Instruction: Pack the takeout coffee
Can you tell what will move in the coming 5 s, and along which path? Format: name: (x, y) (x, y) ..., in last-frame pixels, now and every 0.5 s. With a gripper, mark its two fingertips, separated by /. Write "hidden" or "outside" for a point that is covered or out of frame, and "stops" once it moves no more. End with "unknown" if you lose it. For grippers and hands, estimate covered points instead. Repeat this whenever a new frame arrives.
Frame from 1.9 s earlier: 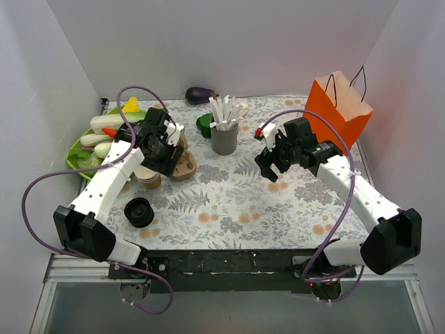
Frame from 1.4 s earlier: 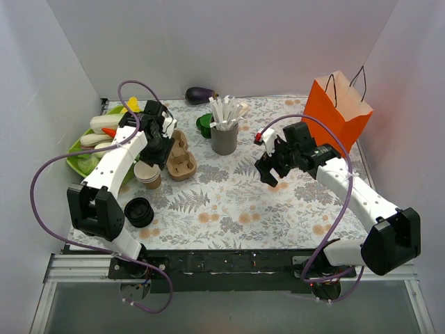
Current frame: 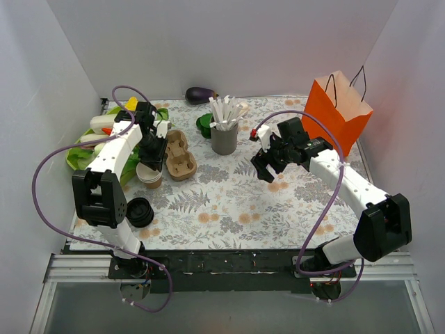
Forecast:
robot's left gripper: (156, 170)/(161, 170) (156, 170)/(162, 171) (156, 169)/(161, 170) (156, 170)/(160, 171) (156, 171)/(159, 171) (151, 165)/(153, 166) (150, 163)/(152, 164) (151, 174)/(152, 175) (150, 171)/(151, 172) (146, 172)/(148, 172) (153, 169)/(155, 169)
robot's right gripper: (259, 177)/(271, 160) (259, 176)/(271, 160) (259, 176)/(271, 160) (260, 176)/(271, 160) (260, 176)/(271, 160) (258, 176)/(269, 160) (255, 177)/(266, 160) (248, 172)/(259, 158) (192, 162)/(204, 152) (169, 167)/(182, 164) (160, 161)/(172, 159)

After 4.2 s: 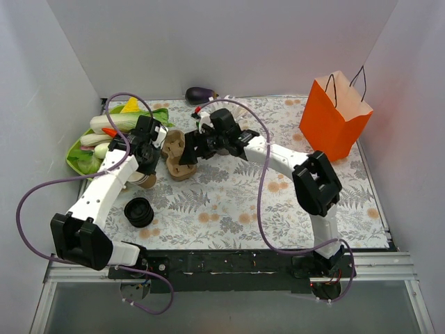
brown paper cup: (140, 177) (144, 175) (147, 174) (147, 172) (144, 165) (164, 169) (201, 180) (235, 192) (241, 193) (247, 193) (252, 193)
stack of brown paper cups: (143, 178) (147, 177) (151, 176) (154, 178) (155, 175) stops
robot's left gripper: (145, 172)/(147, 173) (151, 171)/(153, 171) (154, 167)/(155, 167) (154, 168)/(156, 168) (151, 160)/(153, 160) (148, 146)/(149, 147) (205, 162)/(206, 163) (240, 194)/(240, 195) (254, 198)/(255, 200) (249, 183)/(254, 196) (144, 145)/(166, 162)
robot's right gripper: (180, 162)/(193, 156) (164, 164)/(177, 161) (160, 164)/(172, 163) (158, 165)/(169, 164) (159, 164)/(170, 162) (177, 154)/(185, 146) (248, 156)/(261, 140) (301, 166)/(321, 160) (302, 171)/(324, 166) (301, 172)/(322, 167) (293, 168)/(311, 163)

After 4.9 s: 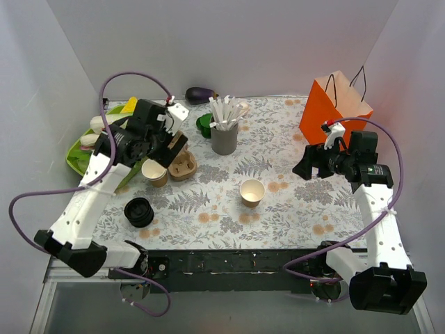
black cup lid: (138, 209) (138, 209) (138, 209) (138, 209) (138, 209) (138, 209) (137, 209) (136, 208) (144, 196) (197, 179) (226, 175)
robot's left gripper: (147, 139)/(169, 156) (140, 196)/(152, 205) (141, 211)/(151, 218) (142, 211)/(150, 217) (143, 212)/(149, 217) (143, 213)/(149, 217) (142, 214)/(147, 218) (143, 216)/(145, 217) (148, 195)/(150, 196) (206, 165)/(207, 166) (230, 182)/(231, 183)
robot's right gripper: (294, 169)/(312, 164) (291, 166)/(309, 162) (291, 166)/(309, 162) (291, 169)/(308, 165) (291, 170)/(308, 166) (291, 171)/(308, 167) (291, 172)/(308, 168) (291, 174)/(308, 169) (291, 174)/(308, 169) (282, 175)/(293, 158) (258, 181)/(257, 158)

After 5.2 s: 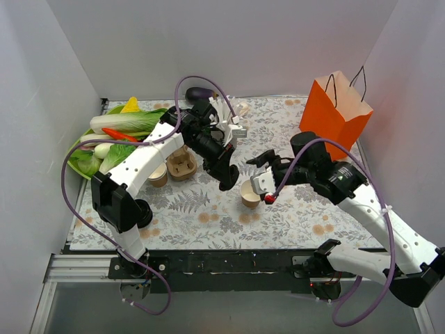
black cup lid: (229, 178) (228, 182) (227, 183) (226, 184) (243, 187) (252, 190) (255, 187) (254, 187) (255, 186) stops
robot's left gripper: (231, 184)/(231, 185) (231, 187)/(231, 188) (230, 188)/(230, 189) (228, 169)/(233, 178) (210, 152)/(223, 166) (223, 159)/(236, 170) (230, 169)/(244, 174) (232, 173)/(246, 177) (234, 177)/(248, 180) (237, 179)/(250, 182) (239, 179)/(252, 183)
robot's right gripper: (252, 184)/(246, 162) (239, 190)/(230, 174) (235, 182)/(230, 176) (236, 183)/(233, 179) (250, 199)/(250, 193) (259, 193)/(261, 191) (263, 187)/(264, 188) (262, 187)/(263, 188) (262, 187)/(264, 187) (263, 185)/(265, 186) (264, 186)/(267, 186)

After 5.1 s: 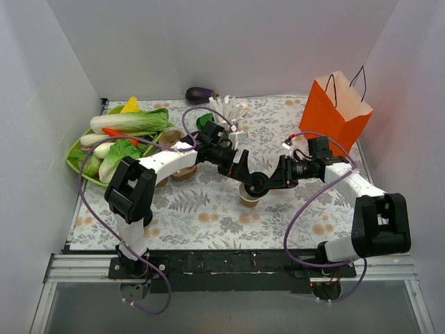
black cup lid: (257, 184) (257, 184) (253, 186) (252, 188) (252, 191) (253, 194) stops
robot's left gripper: (240, 180)/(252, 184) (241, 180)/(252, 184) (240, 181)/(252, 185) (237, 183)/(250, 187) (239, 184)/(252, 190) (242, 187)/(255, 195) (245, 187)/(257, 197) (246, 186)/(258, 196) (239, 182)/(251, 189) (237, 191)/(247, 194) (236, 202)/(245, 201)
robot's right gripper: (264, 186)/(267, 186) (263, 186)/(267, 187) (260, 191)/(265, 191) (260, 191)/(266, 192) (260, 191)/(266, 191) (260, 190)/(266, 191) (261, 193)/(268, 193) (261, 196)/(267, 196) (259, 194)/(264, 194) (259, 197)/(264, 198) (258, 199)/(263, 201)

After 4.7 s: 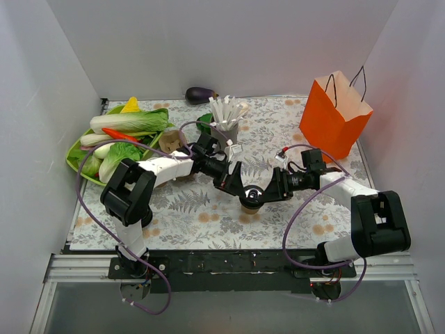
brown paper cup: (251, 200) (250, 200) (250, 200) (250, 199) (248, 197) (249, 197) (252, 193) stops
black cup lid: (252, 197) (251, 197) (251, 197) (250, 196) (249, 195) (249, 194) (252, 190) stops
robot's left gripper: (237, 195)/(246, 197) (237, 204)/(246, 201) (239, 206)/(247, 200) (240, 209)/(246, 201) (239, 210)/(244, 200) (240, 208)/(244, 200) (241, 202)/(247, 193) (243, 198)/(248, 187) (242, 199)/(249, 186) (241, 198)/(249, 186) (240, 184)/(249, 181)
robot's right gripper: (259, 199)/(264, 200) (258, 199)/(263, 201) (258, 199)/(262, 202) (258, 199)/(262, 203) (257, 194)/(260, 198) (255, 184)/(260, 187) (254, 183)/(259, 186) (255, 183)/(259, 187) (255, 183)/(259, 187) (255, 182)/(260, 186) (257, 176)/(263, 173)

